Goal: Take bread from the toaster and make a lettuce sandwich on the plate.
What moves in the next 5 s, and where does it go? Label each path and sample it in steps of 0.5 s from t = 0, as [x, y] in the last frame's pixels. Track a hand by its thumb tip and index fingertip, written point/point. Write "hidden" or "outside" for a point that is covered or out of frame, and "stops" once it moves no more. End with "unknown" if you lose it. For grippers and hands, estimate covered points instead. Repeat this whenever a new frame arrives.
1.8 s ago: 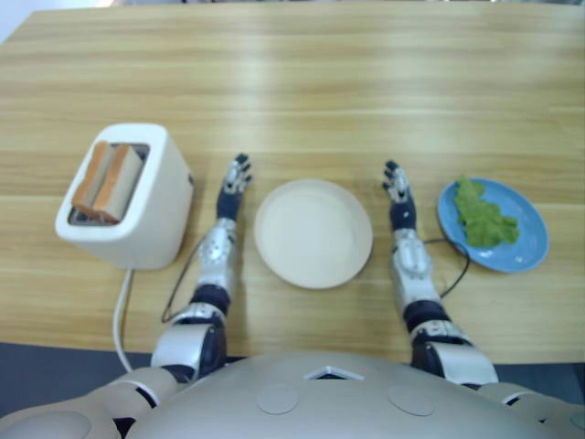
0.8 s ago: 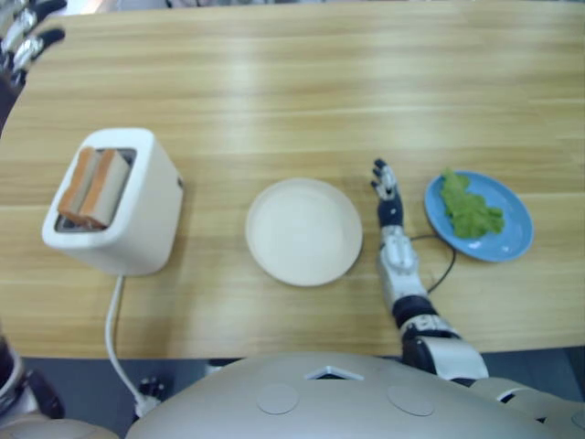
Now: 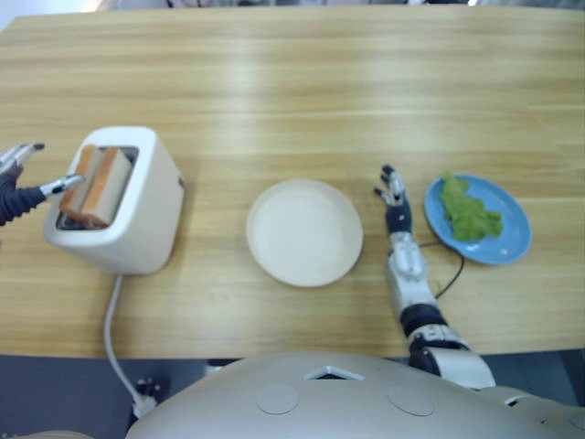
left robot hand: [83, 178]/[44, 145] [91, 185]/[55, 160] [99, 191]/[60, 162] [103, 197]/[64, 165] [99, 201]/[61, 168] [94, 205]/[59, 170] [84, 194]/[45, 157] [87, 189]/[47, 149] [95, 190]/[59, 148] [99, 190]/[58, 147] [97, 197]/[58, 156]
right robot hand: [376, 190]/[386, 166] [377, 192]/[389, 168] [380, 195]/[395, 171] [383, 198]/[400, 173] [386, 200]/[403, 175] [389, 202]/[405, 177] [392, 204]/[409, 179] [393, 206]/[411, 180] [394, 207]/[413, 182] stops

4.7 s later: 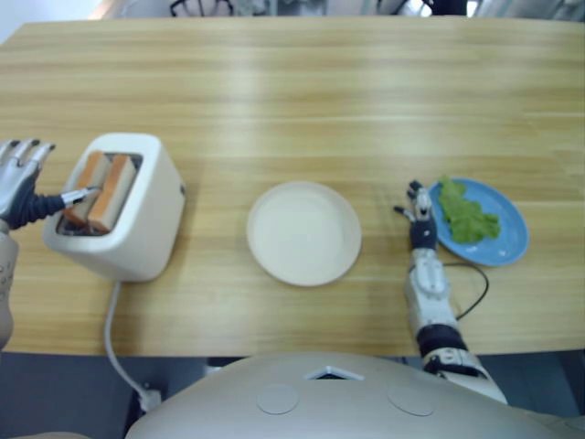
white bread slice: [89, 190] [89, 192] [84, 188] [67, 169] [31, 72] [103, 79] [255, 188] [314, 244] [303, 238] stops
beige plate: [304, 232] [304, 232] [304, 232] [304, 232] [304, 232] [306, 235] [309, 240] [306, 246] [298, 241] stops
blue plate: [478, 220] [478, 220] [478, 220] [478, 220] [478, 220] [481, 221] [487, 222] stops
left robot hand: [99, 189]/[55, 146] [96, 202]/[60, 162] [89, 202]/[66, 155] [65, 164]/[45, 135] outside outside [308, 215]/[303, 200] [309, 224]/[305, 206] [302, 206]/[297, 167] [287, 190]/[280, 135] [281, 200]/[274, 155]
right robot hand: [396, 209]/[414, 183] [397, 209]/[416, 184] [398, 212]/[418, 186] [398, 213]/[418, 186] [398, 213]/[418, 187] [400, 213]/[420, 187] [404, 212]/[423, 187] [405, 212]/[425, 187] [415, 207]/[434, 174] [450, 187]/[463, 126] [461, 201]/[471, 155]

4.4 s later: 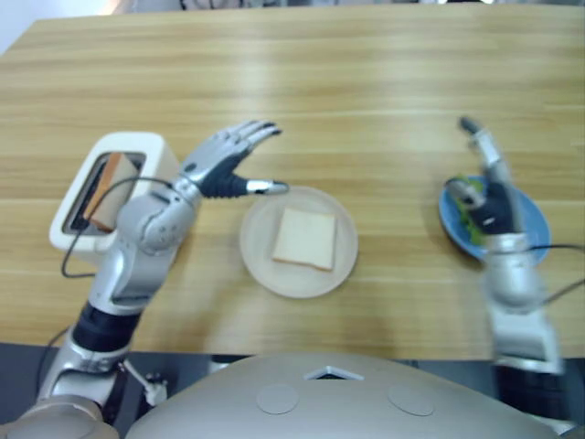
green lettuce leaf: [478, 215] [479, 214] [480, 213] [481, 212] [479, 200] [453, 192] [384, 192] [300, 198] [295, 230] [307, 228] [311, 227]
blue plate: [494, 222] [491, 224] [489, 226] [486, 228] [483, 232] [482, 234] [484, 235] [484, 235] [484, 235] [484, 235] [487, 239]
left robot hand: [288, 188]/[282, 131] [282, 198]/[275, 151] [276, 208]/[269, 170] [270, 218]/[262, 190] [268, 219]/[261, 191] [264, 216]/[257, 190] [252, 205]/[247, 182] [234, 190]/[231, 172] [238, 192]/[235, 174] [243, 195]/[239, 177] [240, 191]/[237, 168]
right robot hand: [448, 184]/[462, 120] [459, 198]/[470, 149] [470, 212]/[477, 178] [481, 226]/[485, 208] [485, 213]/[488, 195] [466, 198]/[467, 180] [400, 182]/[399, 164] [314, 182]/[310, 165] [314, 220]/[308, 203] [329, 235]/[327, 202] [369, 210]/[366, 155]

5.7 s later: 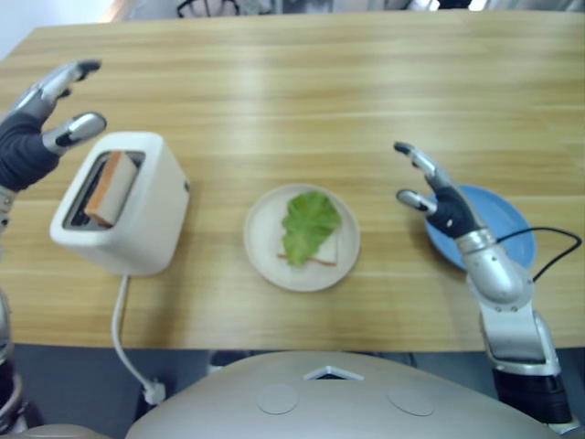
white bread slice: [112, 190] [112, 190] [109, 190] [84, 150] [27, 51] [165, 69] [288, 191] [321, 233] [316, 222] [318, 236] [320, 246]
green lettuce leaf: [311, 227] [311, 227] [311, 227] [311, 227] [311, 227] [314, 227] [315, 227] [316, 228] [318, 230] [318, 238] [318, 241]
blue plate: [481, 231] [481, 231] [478, 230] [477, 230] [480, 234] [486, 239] [487, 239] [491, 241] stops
left robot hand: [104, 121]/[101, 64] [121, 197]/[88, 166] [111, 199]/[89, 174] [105, 201]/[90, 179] outside [141, 47]/[124, 31] [285, 166]/[284, 149] [321, 203]/[322, 191] [313, 192]/[312, 182] [314, 205]/[316, 197] [315, 205]/[316, 194]
right robot hand: [398, 195]/[395, 145] [400, 198]/[399, 149] [401, 201]/[400, 152] [401, 203]/[401, 155] [401, 204]/[402, 159] [406, 200]/[408, 157] [426, 191]/[430, 151] [417, 197]/[421, 155] [373, 232]/[369, 183] [316, 295]/[303, 235] [306, 305]/[292, 246]

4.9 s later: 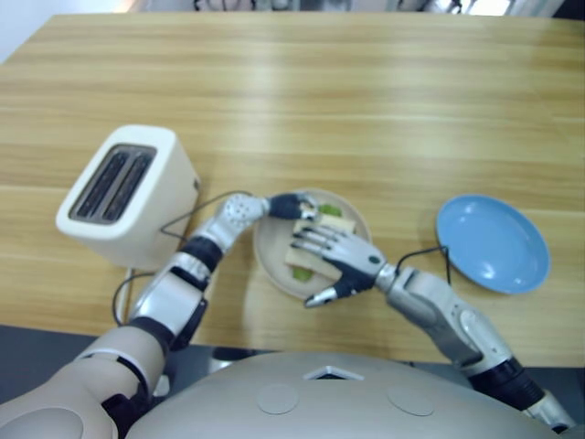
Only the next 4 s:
white bread slice: [317, 246] [316, 246] [319, 245] [322, 245] [322, 245] [321, 229] [321, 189] [324, 193] [323, 188]
white bread slice: [320, 246] [318, 245] [322, 243] [325, 242] [325, 242] [324, 230] [324, 191] [327, 195] [324, 190]
green lettuce leaf: [318, 241] [315, 241] [319, 240] [322, 239] [322, 239] [322, 225] [321, 187] [324, 190] [322, 186]
beige plate: [313, 244] [311, 244] [314, 244] [316, 243] [316, 243] [316, 228] [316, 189] [320, 193] [318, 188]
left robot hand: [316, 215]/[316, 206] [312, 167]/[314, 148] [253, 136]/[273, 102] [220, 189]/[245, 159] [229, 291]/[243, 280] [252, 282]/[263, 273] [271, 220]/[276, 212] [238, 162]/[249, 128] [201, 171]/[227, 151]
right robot hand: [305, 304]/[292, 244] [309, 313]/[292, 254] [316, 308]/[301, 249] [350, 312]/[335, 270] [398, 330]/[384, 313] [376, 304]/[366, 291] [356, 225]/[354, 213] [370, 210]/[368, 182] [387, 188]/[391, 165]

